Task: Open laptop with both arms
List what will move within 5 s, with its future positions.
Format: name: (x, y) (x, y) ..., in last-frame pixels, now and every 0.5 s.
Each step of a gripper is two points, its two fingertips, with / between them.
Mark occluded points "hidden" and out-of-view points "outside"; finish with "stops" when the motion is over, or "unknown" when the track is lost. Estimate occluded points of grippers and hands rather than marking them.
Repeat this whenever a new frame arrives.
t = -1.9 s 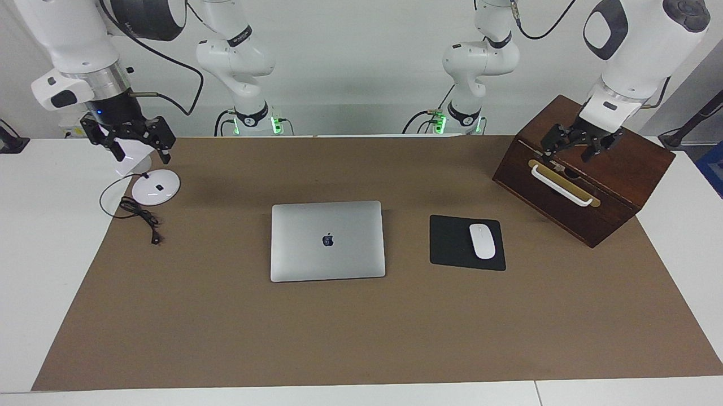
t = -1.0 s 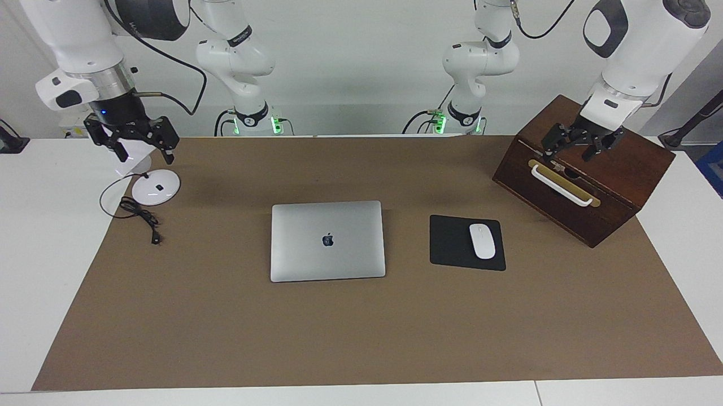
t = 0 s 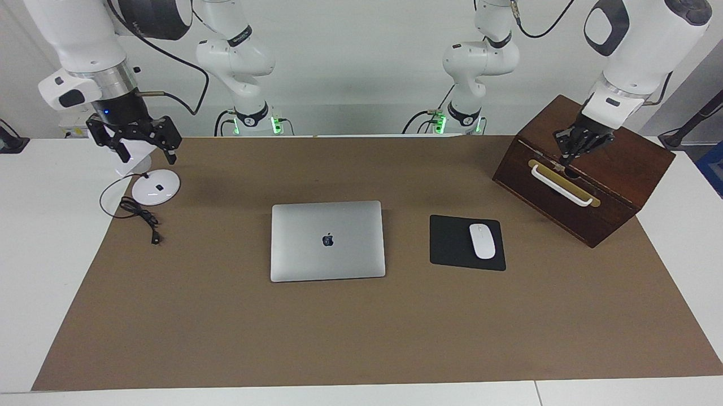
robot's left gripper: (565, 161)/(565, 161) (560, 165)/(560, 165) (531, 174)/(531, 174) (489, 173)/(489, 173) (458, 166)/(458, 166) (433, 160)/(433, 160) (420, 164)/(420, 164) (404, 178)/(404, 179) (393, 184)/(393, 184) (390, 188)/(391, 188) (385, 191)/(385, 191)
robot's right gripper: (128, 160)/(171, 162) (126, 162)/(170, 163) (154, 189)/(191, 188) (208, 204)/(236, 200) (248, 195)/(269, 187) (280, 186)/(300, 178) (296, 174)/(315, 167) (298, 168)/(317, 161) (290, 164)/(309, 156) (271, 162)/(294, 153) (262, 164)/(286, 156)

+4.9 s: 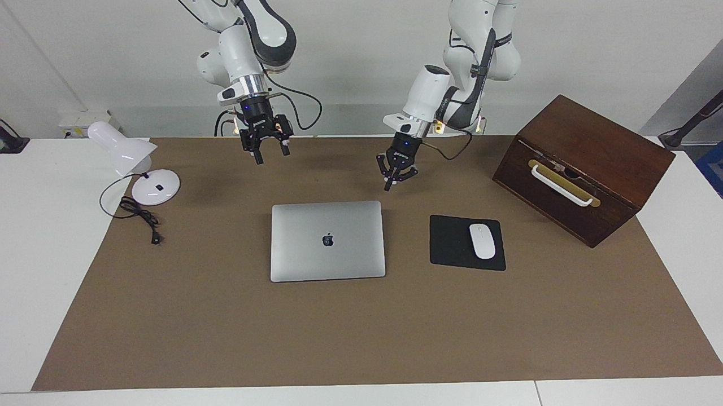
robot's left gripper: (386, 190)/(386, 190) (382, 196)/(382, 196) (380, 200)/(380, 201) (375, 207)/(375, 207) (373, 213)/(373, 213) stops
robot's right gripper: (262, 164)/(286, 156) (265, 165)/(289, 158) (290, 166)/(307, 161) (299, 171)/(313, 168) (307, 182)/(322, 180) (305, 196)/(320, 196) (307, 205)/(322, 205) (306, 209)/(321, 209) (310, 212)/(326, 211) (313, 216)/(330, 213) (319, 224)/(337, 218)

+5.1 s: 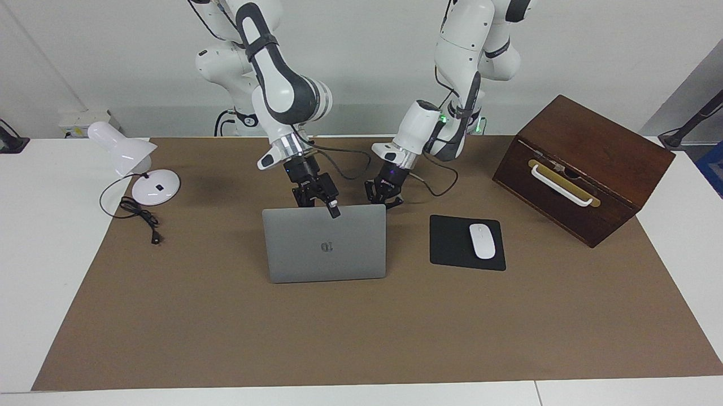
robot's left gripper: (371, 218)/(371, 218) (371, 218)/(371, 218) (371, 218)/(371, 218) (371, 218)/(371, 218) (371, 218)/(371, 218) (372, 218)/(372, 218) (374, 223)/(374, 223) (371, 221)/(371, 222) (372, 212)/(372, 212) (378, 199)/(379, 199) (407, 180)/(408, 180)
robot's right gripper: (320, 227)/(338, 219) (303, 243)/(321, 233) (300, 258)/(321, 248) (302, 260)/(325, 250) (320, 262)/(347, 248) (317, 269)/(348, 254) (310, 274)/(342, 257) (291, 279)/(327, 262) (242, 254)/(282, 240) (160, 198)/(207, 192) (125, 164)/(168, 163)

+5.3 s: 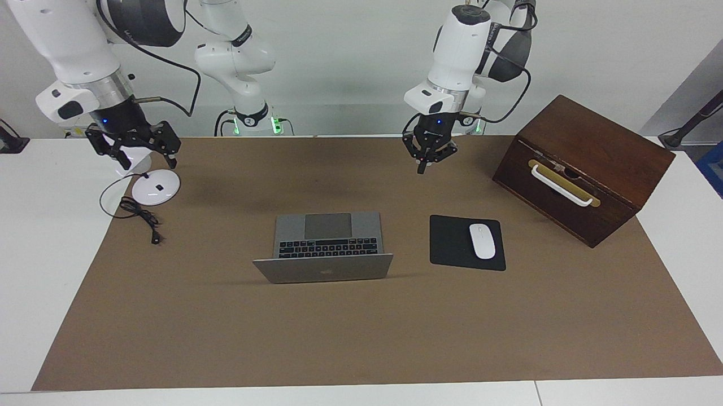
robot's left gripper: (422, 171)/(422, 171) (460, 162)/(474, 163) (492, 157)/(529, 159) (534, 145)/(571, 144) (553, 130)/(590, 128) (550, 140)/(586, 138) (543, 144)/(577, 141) (543, 143)/(577, 140) (542, 142)/(577, 140) (543, 142)/(577, 140) (548, 146)/(583, 144)
robot's right gripper: (131, 167)/(173, 166) (139, 162)/(179, 163) (116, 158)/(154, 161) (119, 156)/(157, 160) (137, 157)/(175, 158) (164, 156)/(205, 154) (157, 152)/(199, 151) (150, 154)/(191, 154) (144, 153)/(186, 154) stops

